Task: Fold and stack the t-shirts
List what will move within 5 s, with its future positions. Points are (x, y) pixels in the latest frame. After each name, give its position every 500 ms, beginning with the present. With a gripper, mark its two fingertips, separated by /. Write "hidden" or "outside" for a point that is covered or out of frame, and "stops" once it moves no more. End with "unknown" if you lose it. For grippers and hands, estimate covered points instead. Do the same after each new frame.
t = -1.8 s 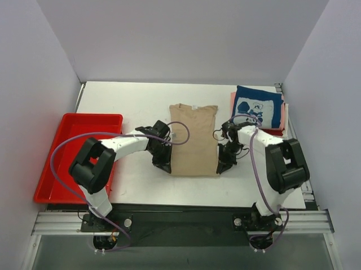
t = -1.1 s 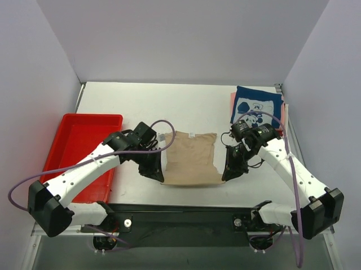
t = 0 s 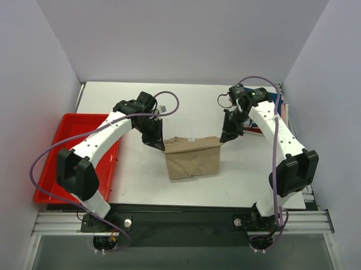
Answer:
tan t-shirt: (192, 157) (192, 156) (192, 155) (192, 154) (193, 154) (194, 154) (194, 154) (195, 152) (195, 151) (197, 153) (199, 154)
robot's left gripper: (164, 149)/(164, 149) (165, 145)/(165, 145) (160, 139)/(170, 137) (153, 148)/(165, 146) (162, 164)/(171, 163) (167, 173)/(175, 173) (171, 176)/(174, 176) (168, 173)/(168, 173) (166, 169)/(166, 169) (151, 173)/(158, 176) (166, 176)/(176, 180)
robot's right gripper: (221, 141)/(224, 142) (217, 135)/(219, 135) (213, 129)/(222, 131) (219, 143)/(231, 146) (219, 165)/(227, 168) (212, 171)/(220, 173) (212, 172)/(216, 173) (216, 171)/(218, 172) (217, 168)/(218, 168) (220, 169)/(222, 170) (217, 171)/(227, 172)

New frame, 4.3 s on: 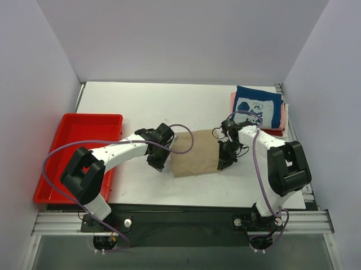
robot's left gripper: (159, 170)/(161, 171) (160, 172)/(171, 177) (168, 179)/(178, 183) (173, 175)/(181, 177) (176, 174)/(176, 174) (171, 165)/(171, 165) (169, 173)/(174, 178) (161, 164)/(171, 168) (170, 154)/(178, 153) (169, 157)/(177, 155) (173, 159)/(173, 159)
robot's right gripper: (219, 169)/(220, 169) (217, 169)/(226, 171) (216, 171)/(225, 172) (216, 173)/(224, 174) (219, 173)/(221, 173) (218, 166)/(220, 167) (220, 172)/(222, 172) (217, 171)/(235, 173) (217, 152)/(232, 158) (213, 149)/(226, 156) (205, 149)/(217, 155)

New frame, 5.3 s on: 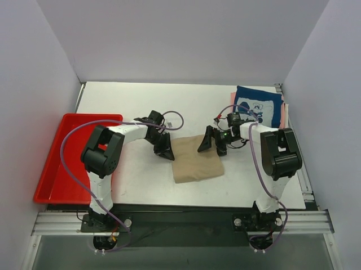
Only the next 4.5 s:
tan t-shirt: (197, 159) (196, 159) (205, 133) (216, 117) (232, 105) (246, 97) (253, 102) (255, 107) stops
robot's left gripper: (174, 159)/(174, 159) (171, 158)/(179, 156) (158, 151)/(168, 148) (152, 153)/(161, 149) (150, 152)/(160, 148) (151, 152)/(160, 149) (150, 152)/(160, 148) (150, 146)/(159, 143) (145, 131)/(156, 128) (139, 128)/(150, 125)
robot's right gripper: (198, 151)/(208, 156) (203, 154)/(205, 155) (210, 124)/(213, 124) (219, 107)/(222, 108) (235, 98)/(237, 99) (250, 89)/(253, 90) (260, 97)/(262, 98) (263, 100)/(277, 106) (272, 102)/(293, 112) (231, 130)/(252, 136)

